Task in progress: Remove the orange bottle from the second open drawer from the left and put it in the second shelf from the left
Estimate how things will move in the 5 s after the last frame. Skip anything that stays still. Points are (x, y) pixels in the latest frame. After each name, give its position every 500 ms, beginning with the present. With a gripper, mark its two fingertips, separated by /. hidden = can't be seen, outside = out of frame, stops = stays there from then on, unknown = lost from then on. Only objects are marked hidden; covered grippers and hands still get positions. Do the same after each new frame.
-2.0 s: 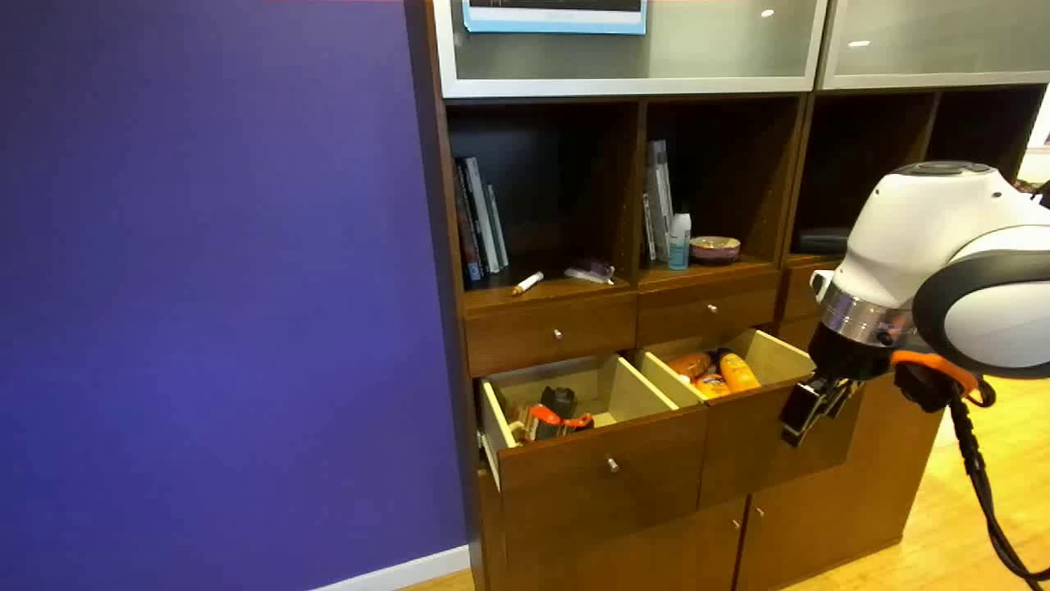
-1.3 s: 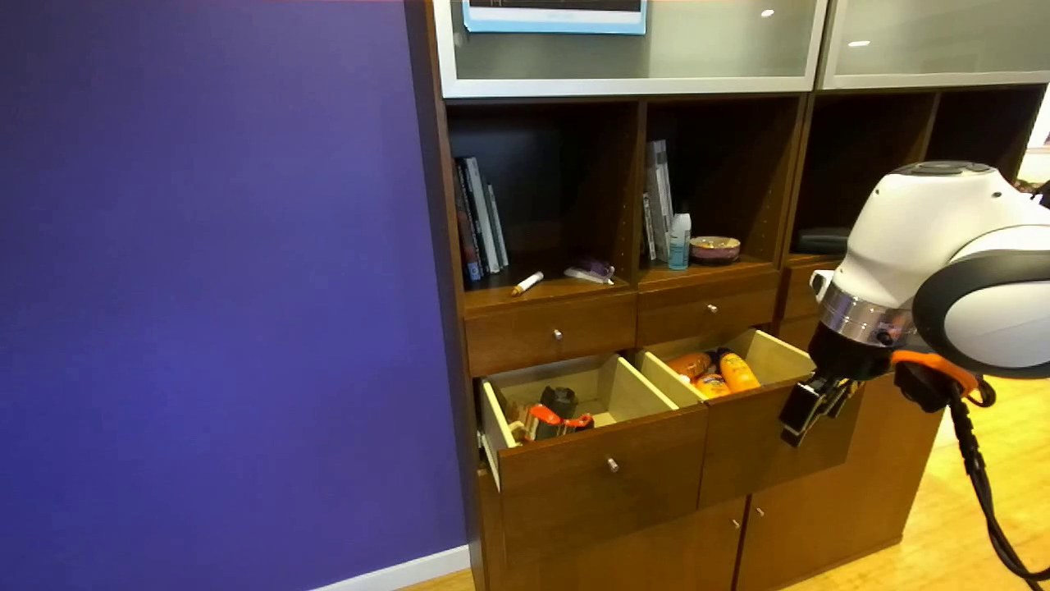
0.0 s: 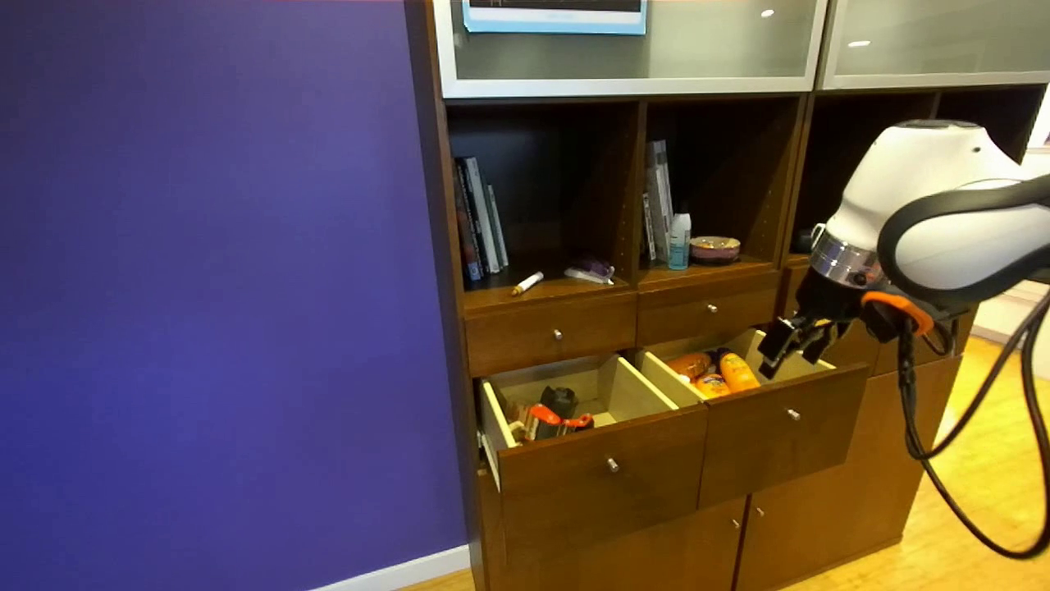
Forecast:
gripper: (806, 359)/(767, 373) (782, 338)/(741, 346) (778, 353)/(735, 358) (776, 355)/(733, 358) (777, 354)/(735, 357) (763, 354)/(721, 357) (756, 356)/(715, 359) (753, 358)/(714, 361) (755, 366)/(716, 369) (753, 369)/(714, 373) (747, 368)/(713, 372)

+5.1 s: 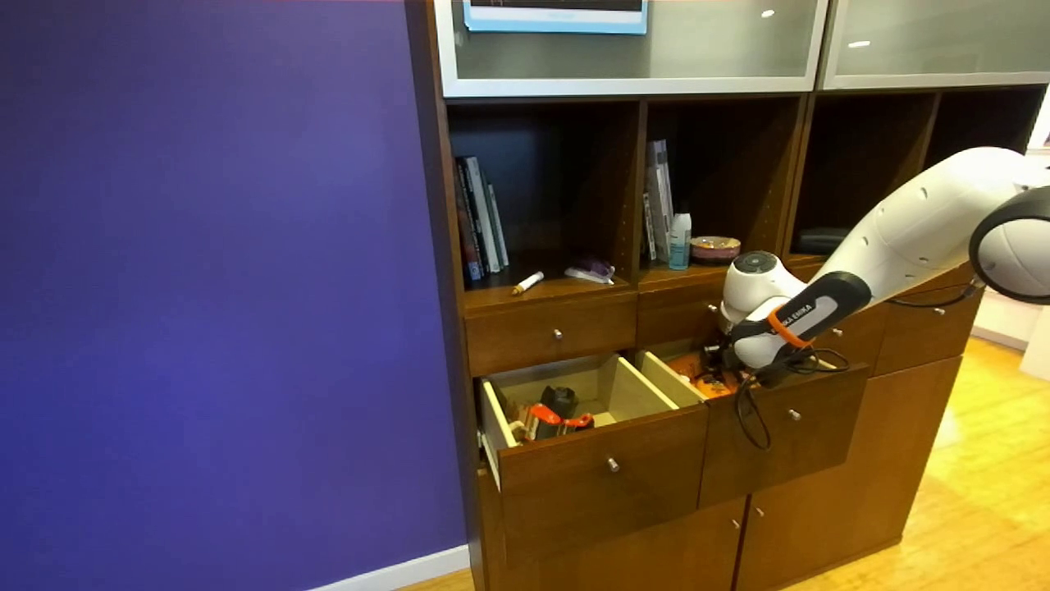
orange sunscreen bottle: (740, 376) (740, 376) (741, 376) (742, 377) (746, 377) (764, 369) (770, 367) (762, 355) (760, 324) (761, 289) (762, 254)
gripper: (746, 369)/(715, 373) (744, 369)/(718, 372) (736, 364)/(713, 370) (732, 363)/(713, 373) (735, 365)/(722, 380) (753, 356)/(739, 371) (759, 356)/(744, 368) (755, 333)/(737, 340) (760, 296)/(740, 298) (776, 241)/(753, 239) (773, 198)/(749, 194)

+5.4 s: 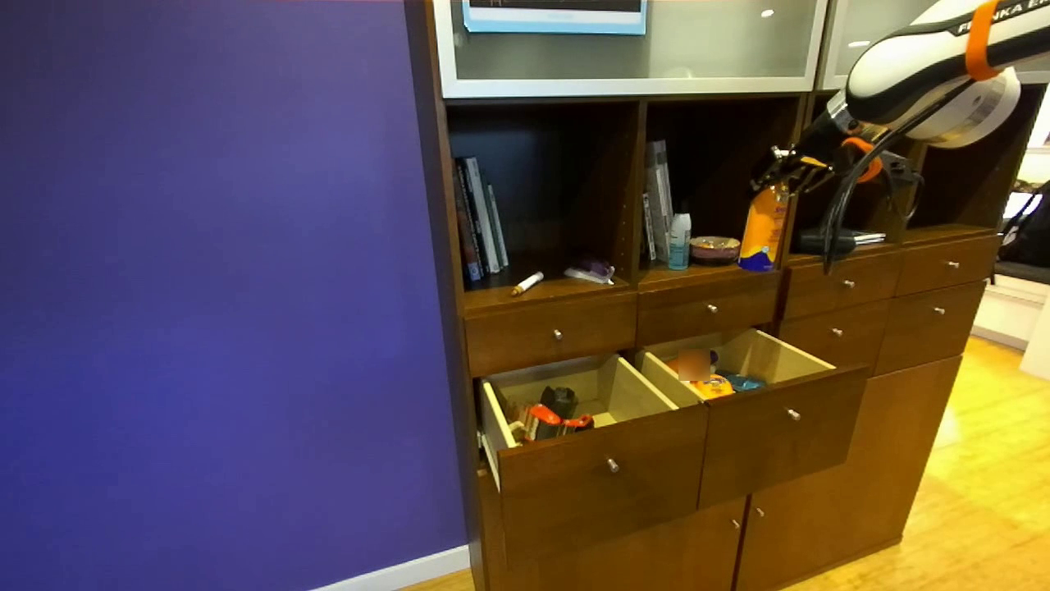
orange sunscreen bottle: (763, 227) (741, 223) (720, 223) (699, 227) (682, 230) (674, 231) (665, 231) stops
gripper: (773, 202)/(749, 198) (760, 201)/(737, 197) (725, 196)/(703, 195) (706, 206)/(683, 205) (688, 206)/(664, 204) (677, 206)/(653, 205) (672, 212)/(647, 211) (678, 208)/(642, 206) (682, 206)/(646, 207) (699, 197)/(664, 200) (727, 201)/(693, 206)

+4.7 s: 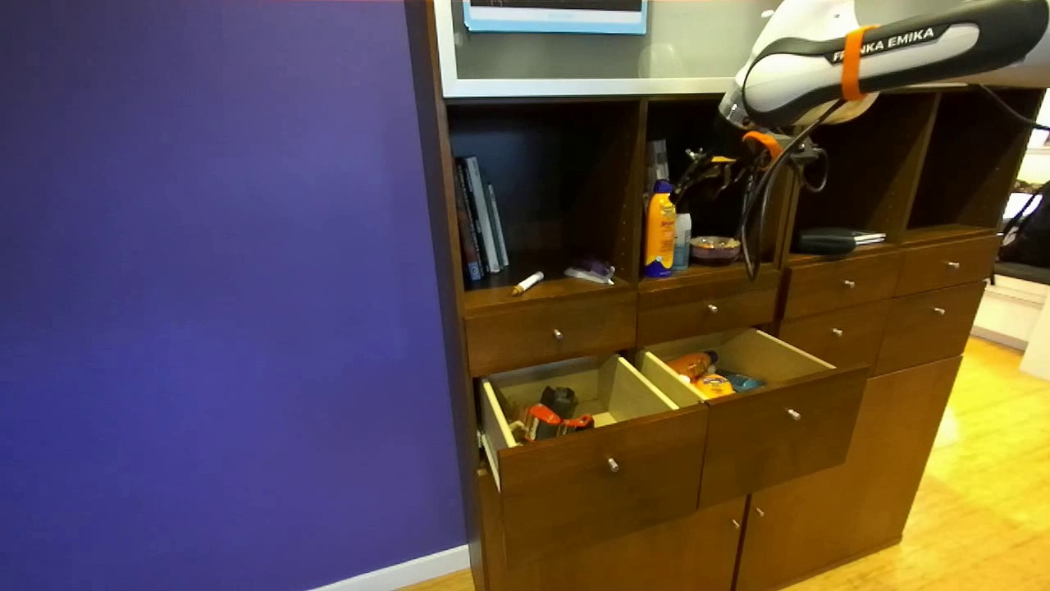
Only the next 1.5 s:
gripper: (709, 197)/(675, 201) (751, 210)/(717, 214) (819, 240)/(783, 244) (855, 257)/(817, 260)

